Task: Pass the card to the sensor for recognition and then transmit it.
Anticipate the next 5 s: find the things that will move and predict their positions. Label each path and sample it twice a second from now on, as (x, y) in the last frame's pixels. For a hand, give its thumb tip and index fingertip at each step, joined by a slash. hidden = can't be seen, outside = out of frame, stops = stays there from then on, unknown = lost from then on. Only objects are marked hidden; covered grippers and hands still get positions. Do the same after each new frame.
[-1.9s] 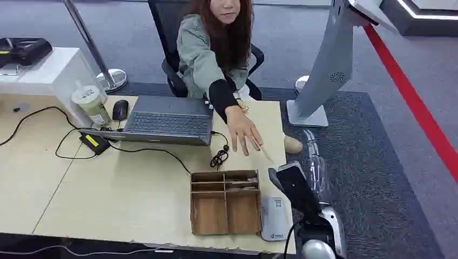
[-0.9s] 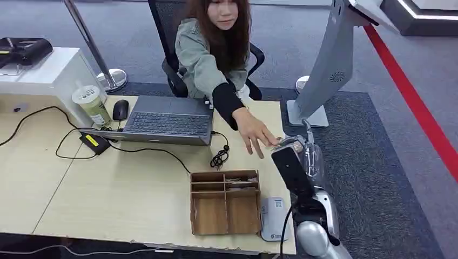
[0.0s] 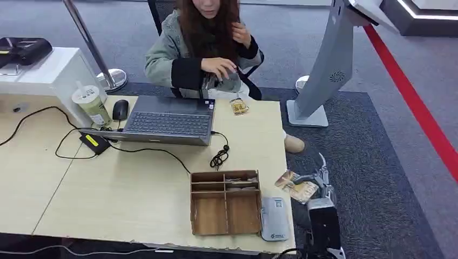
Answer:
orange printed card: (296, 186) (299, 209) (294, 217) (286, 223) (284, 226) (289, 217) (312, 180) (324, 136) (312, 115) (298, 117) (281, 117)
robot hand: (296, 188)/(293, 180) (299, 210)/(296, 203) (295, 218)/(291, 211) (287, 224)/(282, 217) (284, 226)/(279, 220) (289, 218)/(286, 211) (312, 183)/(309, 175) (323, 139)/(321, 131) (311, 119)/(311, 113) (298, 119)/(298, 112) (281, 121)/(283, 113)
human hand on the left: (228, 69)/(236, 69) (216, 82)/(219, 87) (212, 86)/(214, 91) (211, 86)/(213, 92) (211, 86)/(213, 92) (209, 85)/(210, 92) (207, 74)/(213, 78) (245, 81)/(254, 78) (275, 97)/(284, 95) (278, 112)/(286, 116) (266, 110)/(273, 115)
human hand on the right: (235, 29)/(233, 24) (219, 18)/(218, 11) (212, 16)/(213, 9) (213, 16)/(214, 9) (214, 23)/(213, 15) (212, 75)/(207, 77) (212, 91)/(208, 97) (214, 93)/(211, 98) (216, 93)/(213, 99) (217, 94)/(214, 99) outside

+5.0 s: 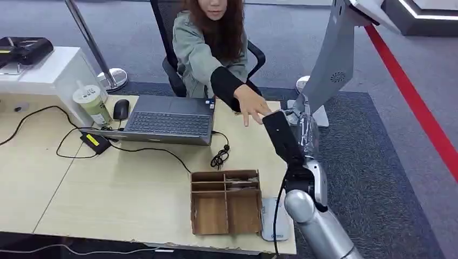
orange printed card: (281, 117) (239, 69) (152, 82) (235, 84) (241, 107) (241, 108) stops
robot hand: (281, 121)/(283, 113) (259, 127)/(293, 94) (270, 167)/(310, 120) (283, 196)/(323, 146) (276, 188)/(306, 136) (270, 189)/(297, 136) (264, 189)/(285, 139) (257, 190)/(276, 144) (253, 191)/(271, 146) (253, 191)/(270, 146) (248, 191)/(261, 157)
human hand on the left: (266, 110)/(273, 115) (230, 67)/(238, 68) (172, 77)/(154, 79) (180, 68)/(178, 75) (111, 81)/(94, 76) (124, 82)/(108, 80) (136, 85)/(122, 87) (142, 84)/(130, 88) (186, 92)/(183, 99) (202, 84)/(199, 89) (214, 90)/(212, 94)
human hand on the right: outside (218, 92)/(215, 98) (214, 92)/(211, 98) (233, 79)/(235, 84) (237, 101)/(247, 102) (234, 103)/(245, 107) (233, 104)/(243, 109) (233, 104)/(243, 110) (234, 97)/(245, 99) (226, 97)/(235, 99) (227, 97)/(236, 99)

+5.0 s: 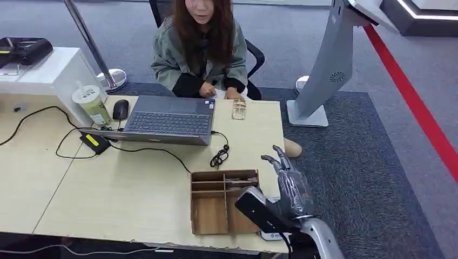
robot hand: (248, 191)/(261, 157) (245, 190)/(251, 177) (243, 191)/(258, 155) (240, 190)/(253, 156) (237, 188)/(249, 157) (234, 188)/(245, 162) (233, 187)/(242, 165) (233, 187)/(240, 169) stops

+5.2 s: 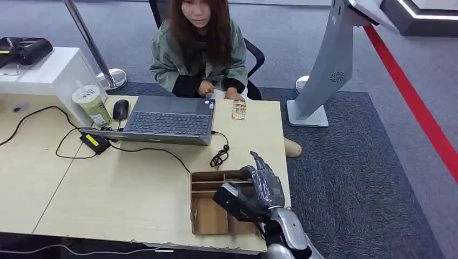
yellow printed card: (241, 182) (241, 182) (241, 182) (241, 182) (241, 182) (241, 182) (242, 182) (242, 179) (244, 174) (261, 150) (278, 127)
robot hand: (233, 186)/(240, 170) (234, 186)/(241, 171) (234, 186)/(240, 171) (235, 185)/(239, 172) (235, 185)/(239, 172) (236, 185)/(240, 174) (237, 185)/(240, 176) (238, 182)/(241, 175) (240, 177)/(242, 168) (262, 155)/(263, 147) (283, 132)/(285, 125)
human hand on the left: (213, 88)/(211, 93) (213, 87)/(211, 93) (213, 88)/(211, 93) (214, 89)/(212, 94) (219, 88)/(216, 94) (220, 88)/(218, 94) (220, 88)/(218, 94) (216, 77)/(217, 86) (205, 51)/(213, 64) (231, 72)/(245, 88) (258, 93)/(277, 112)
human hand on the right: (227, 97)/(236, 99) (227, 97)/(236, 99) (226, 96)/(232, 100) (224, 95)/(227, 100) (222, 95)/(220, 99) (222, 95)/(219, 99) (222, 95)/(219, 99) (223, 95)/(219, 99) (223, 94)/(219, 99) outside outside

